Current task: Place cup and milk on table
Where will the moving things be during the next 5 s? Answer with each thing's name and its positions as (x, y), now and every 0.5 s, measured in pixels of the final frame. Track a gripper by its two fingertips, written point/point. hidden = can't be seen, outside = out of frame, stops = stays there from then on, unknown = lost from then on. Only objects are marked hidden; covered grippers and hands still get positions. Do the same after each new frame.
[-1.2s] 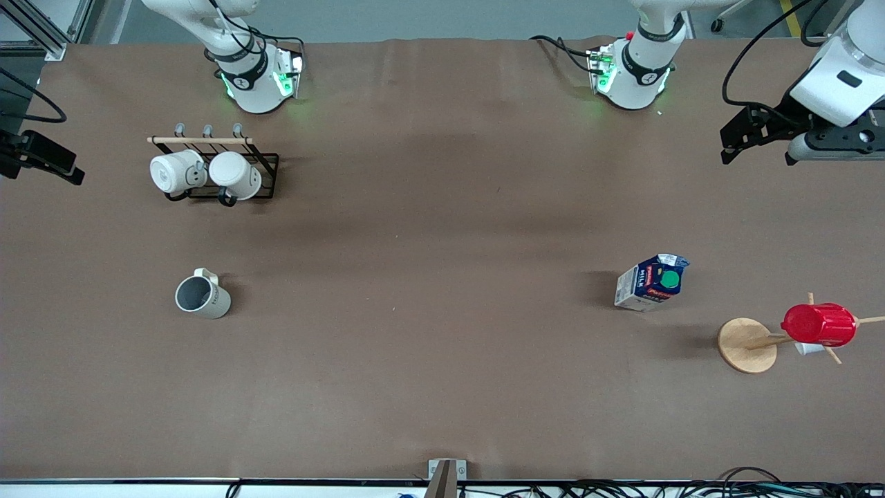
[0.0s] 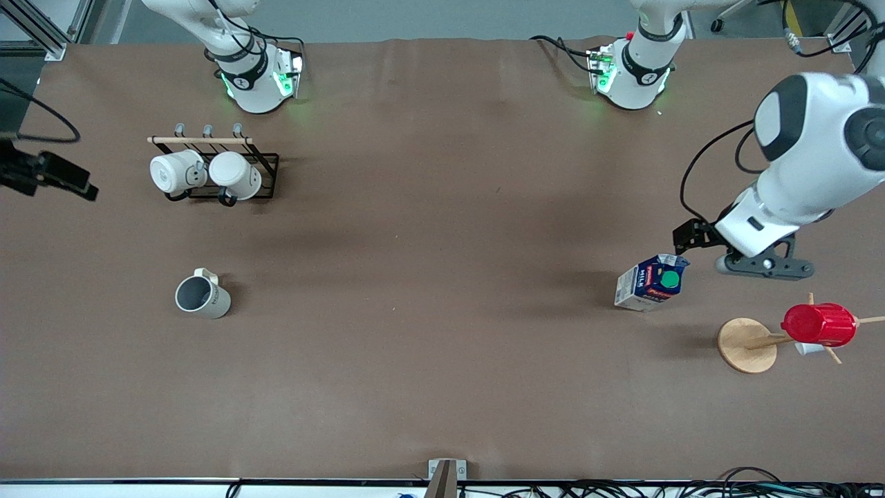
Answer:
grey mug: (202, 295) (202, 295) (202, 295) (202, 295) (206, 293) (210, 290) (279, 279) (388, 262) (442, 256) (454, 256) (456, 255)
blue and white milk carton: (650, 282) (650, 282) (650, 282) (650, 282) (647, 283) (644, 283) (631, 282) (604, 280) (563, 277) (523, 274) (506, 269)
robot's left gripper: (679, 252)/(727, 257) (659, 275)/(702, 284) (651, 278)/(689, 282) (653, 279)/(676, 282) (655, 280)/(671, 282) (651, 279)/(669, 280) (636, 277)/(653, 276) (609, 274)/(626, 273) (561, 274)/(578, 272) (521, 269)/(538, 268) (499, 264)/(516, 263)
robot's right gripper: (41, 195)/(97, 199) (121, 275)/(165, 276) (147, 294)/(188, 292) (162, 298)/(200, 294) (176, 299)/(201, 296) (184, 295)/(185, 295) (256, 284)/(258, 284) (381, 261)/(383, 262) (430, 251)/(431, 252) (435, 250)/(442, 251) (373, 249)/(410, 259)

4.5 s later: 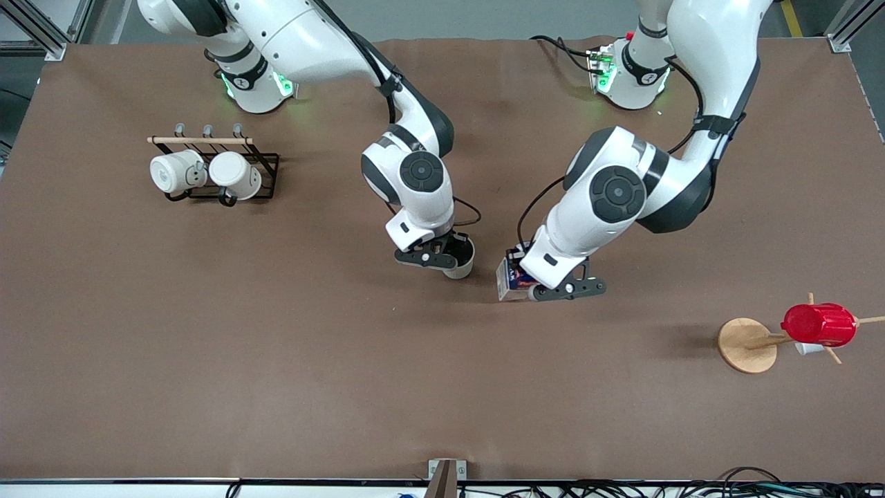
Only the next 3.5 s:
blue and white milk carton: (520, 274) (504, 268) (491, 263) stops
robot's left gripper: (520, 269)/(537, 267) (499, 264)/(515, 263) (487, 260)/(504, 259) (481, 255)/(502, 254) (484, 261)/(526, 260) (627, 246)/(679, 234) (711, 194)/(772, 189) (708, 162)/(767, 160)
robot's right gripper: (435, 250)/(443, 251) (363, 248)/(402, 259) (183, 247)/(231, 265) (59, 192)/(116, 209) (35, 179)/(92, 192) (17, 177)/(73, 189) (9, 182)/(65, 189) (18, 183)/(75, 189)

